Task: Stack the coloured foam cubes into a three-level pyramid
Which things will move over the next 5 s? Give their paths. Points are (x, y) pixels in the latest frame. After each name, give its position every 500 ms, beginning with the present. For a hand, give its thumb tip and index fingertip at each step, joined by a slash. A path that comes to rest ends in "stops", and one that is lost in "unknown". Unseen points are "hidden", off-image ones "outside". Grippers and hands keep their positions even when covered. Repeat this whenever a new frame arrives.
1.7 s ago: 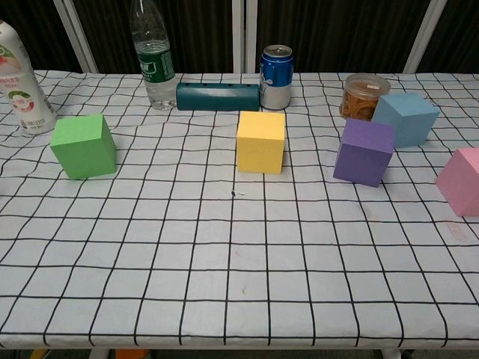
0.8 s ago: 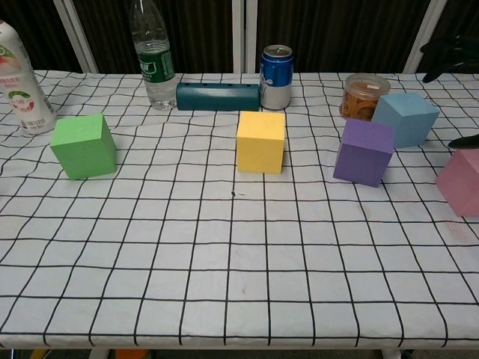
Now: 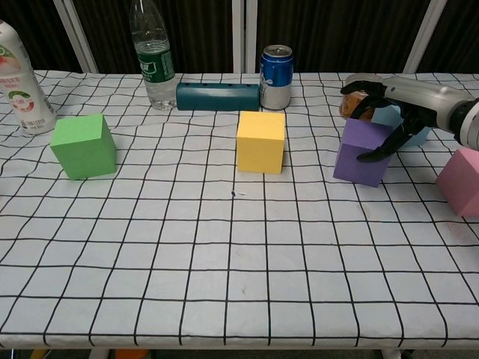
purple foam cube: (364, 152) (344, 136) (310, 139) (298, 139) (288, 137) (281, 140) (276, 145) stops
yellow foam cube: (260, 142) (260, 142) (258, 142) (249, 141) (239, 141) (234, 141) (230, 142) stops
right robot hand: (358, 159)/(341, 91) (336, 140)/(311, 82) (302, 142)/(276, 87) (289, 143)/(263, 88) (279, 141)/(255, 85) (272, 144)/(250, 88) (267, 148)/(245, 93) (268, 151)/(245, 93) (269, 151)/(245, 93) (264, 150)/(242, 92) (267, 147)/(244, 88)

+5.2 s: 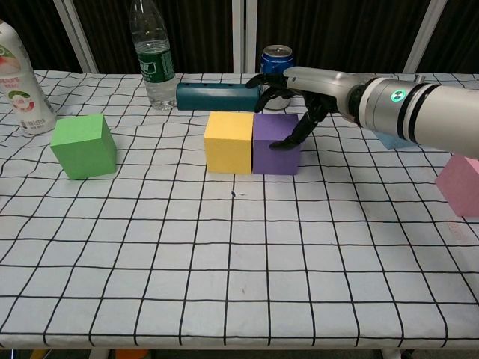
purple foam cube: (277, 144) (277, 144) (271, 144) (268, 144) stops
green foam cube: (85, 147) (85, 147) (85, 147) (85, 147) (85, 147) (85, 147) (84, 146) (82, 141) (118, 121) (146, 119) (159, 128)
left robot hand: outside outside outside outside outside (59, 147)/(88, 89) (86, 155)/(101, 107) (80, 153)/(100, 109) (112, 133)/(138, 92) (146, 128)/(167, 89) (163, 135)/(181, 98)
right robot hand: (270, 147)/(247, 86) (326, 126)/(303, 66) (295, 135)/(275, 80) (344, 99)/(322, 52) (404, 75)/(379, 31) (456, 76)/(426, 29) (463, 85)/(431, 42) (463, 88)/(432, 44) (471, 86)/(441, 42) outside outside

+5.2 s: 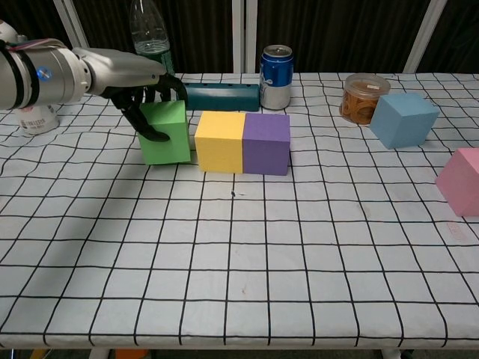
green foam cube: (162, 132) (168, 135) (170, 135) (174, 137) (177, 139) (178, 139) stops
left robot hand: (168, 138)/(185, 102) (171, 144)/(194, 107) (172, 143)/(196, 107) (176, 146)/(200, 109) (179, 148)/(203, 110) (181, 149)/(206, 109) (182, 151)/(206, 106) (158, 147)/(191, 99) (132, 134)/(175, 86) (155, 128)/(197, 81) (154, 123)/(190, 72)

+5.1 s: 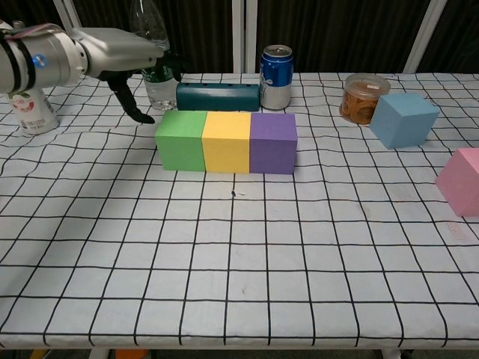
red foam cube: hidden hidden hidden hidden hidden (5, 187) (51, 94) (144, 76) (179, 90) (189, 99) (189, 99)
left robot hand: (153, 122)/(189, 70) (59, 111)/(97, 44) (6, 116)/(28, 35) outside outside outside (35, 114)/(62, 52) (133, 88)/(159, 38) (172, 98)/(195, 48) (180, 107)/(212, 47) (176, 109)/(216, 47)

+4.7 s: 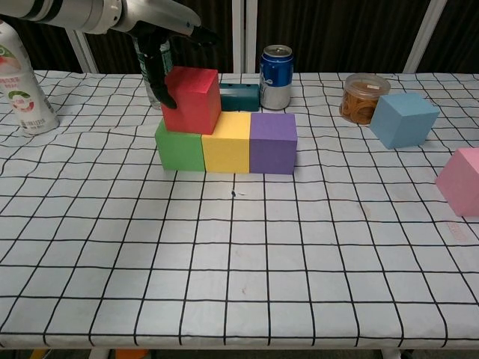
red foam cube: (189, 99) (189, 99) (192, 95) (199, 101) stops
pink foam cube: (470, 182) (470, 182) (470, 182) (470, 182) (470, 182) (470, 182) (470, 182) (470, 182) (467, 175) (453, 144) (401, 103)
left robot hand: (175, 107)/(218, 41) (176, 110)/(215, 52) (180, 105)/(213, 49) (189, 111)/(225, 55) (191, 114)/(228, 65) (189, 117)/(234, 71) (178, 111)/(224, 60) (124, 89)/(154, 24) (68, 83)/(97, 2) (36, 83)/(57, 2) (16, 92)/(39, 8)

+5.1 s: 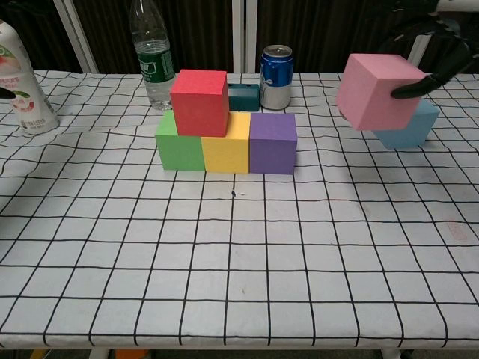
pink foam cube: (380, 92) (304, 90) (272, 96) (265, 103) (263, 103) (261, 103) (257, 101) (254, 103) stops
left robot hand: (15, 96)/(41, 11) (19, 127)/(60, 42) (28, 131)/(69, 45) (24, 131)/(65, 46) (21, 129)/(61, 42) (18, 127)/(58, 41) (14, 128)/(55, 41) (11, 129)/(50, 42) (9, 131)/(47, 44) stops
right robot hand: (391, 94)/(370, 16) (309, 90)/(295, 19) (271, 96)/(258, 27) (268, 105)/(257, 33) (273, 108)/(261, 33) (268, 110)/(254, 39) (264, 109)/(253, 38) (260, 111)/(251, 40) (257, 113)/(249, 42) stops

